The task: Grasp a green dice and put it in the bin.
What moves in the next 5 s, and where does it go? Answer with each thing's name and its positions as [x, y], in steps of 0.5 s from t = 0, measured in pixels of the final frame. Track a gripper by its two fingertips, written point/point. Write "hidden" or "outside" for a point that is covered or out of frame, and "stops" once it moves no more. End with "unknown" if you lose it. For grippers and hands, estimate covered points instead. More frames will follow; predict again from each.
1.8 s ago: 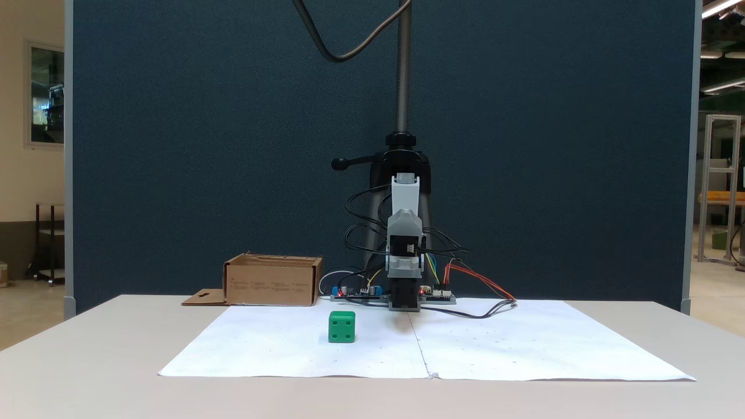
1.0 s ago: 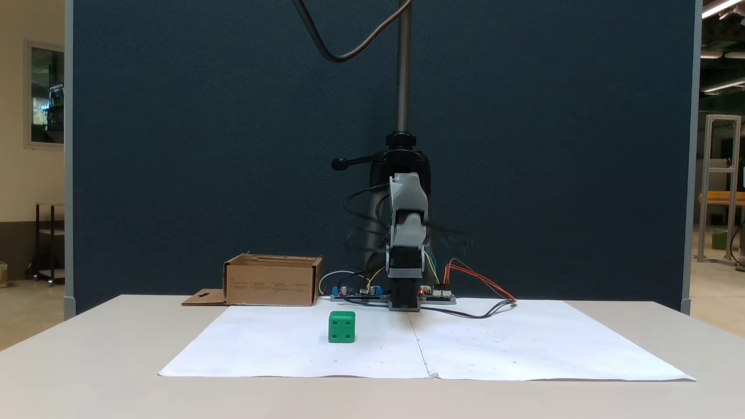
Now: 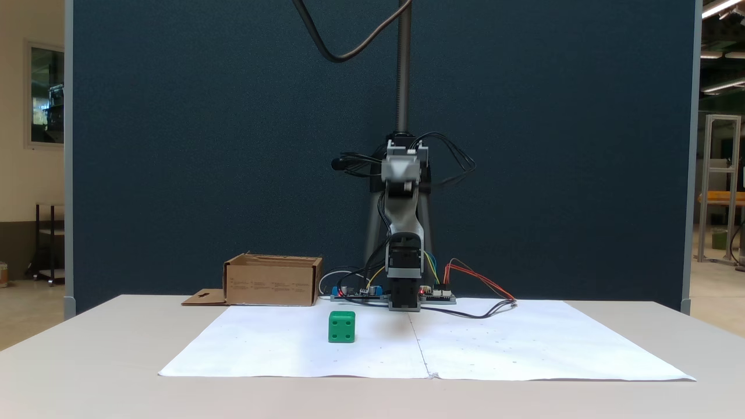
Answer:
robot gripper: [399, 186]/[400, 227] [364, 261]/[380, 263] [351, 248]/[363, 254] [340, 245]/[351, 253] [342, 258]/[350, 264] [350, 268]/[354, 272] [350, 274]/[353, 276] [350, 283]/[352, 281] [347, 299]/[350, 297] [345, 311]/[349, 308] [343, 323]/[348, 319]

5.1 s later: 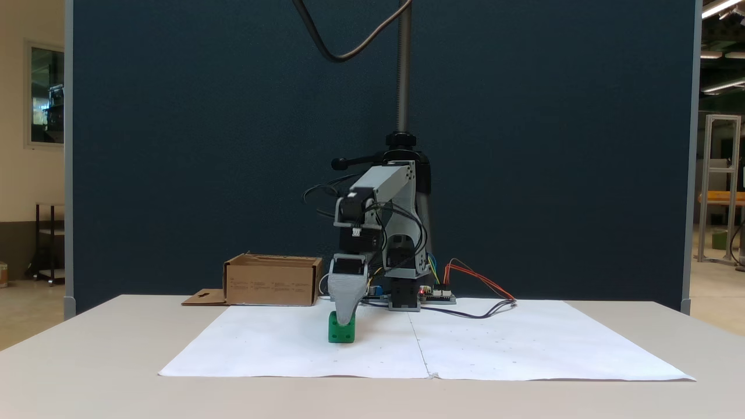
green dice: [341, 327] [341, 327] [341, 328] [340, 328] [334, 312] [321, 272] [307, 241] [292, 250] [277, 258] hidden hidden
robot gripper: [342, 326]/[348, 321] [340, 338]/[346, 332] [338, 339]/[345, 333] [335, 340]/[344, 333] [326, 324]/[338, 318] [307, 282]/[325, 278] [288, 249]/[312, 247] [274, 255]/[301, 254] [259, 261]/[291, 260] [244, 260]/[288, 265] [242, 200]/[275, 230]

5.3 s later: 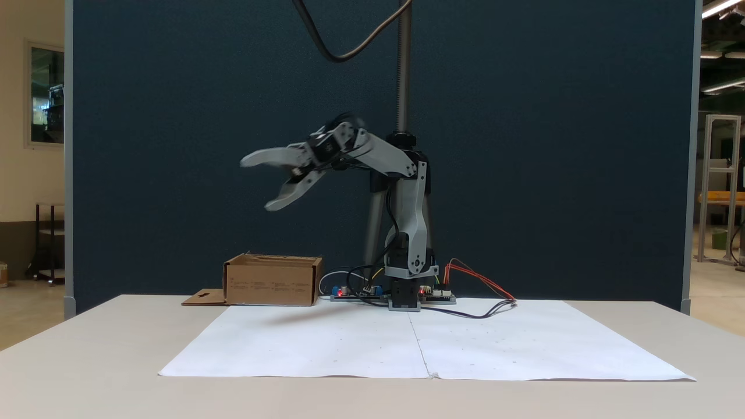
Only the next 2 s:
robot gripper: [241, 164]/[267, 208] [367, 141]/[375, 196] [434, 169]/[433, 222] [421, 207]/[421, 253] [412, 229]/[411, 271]

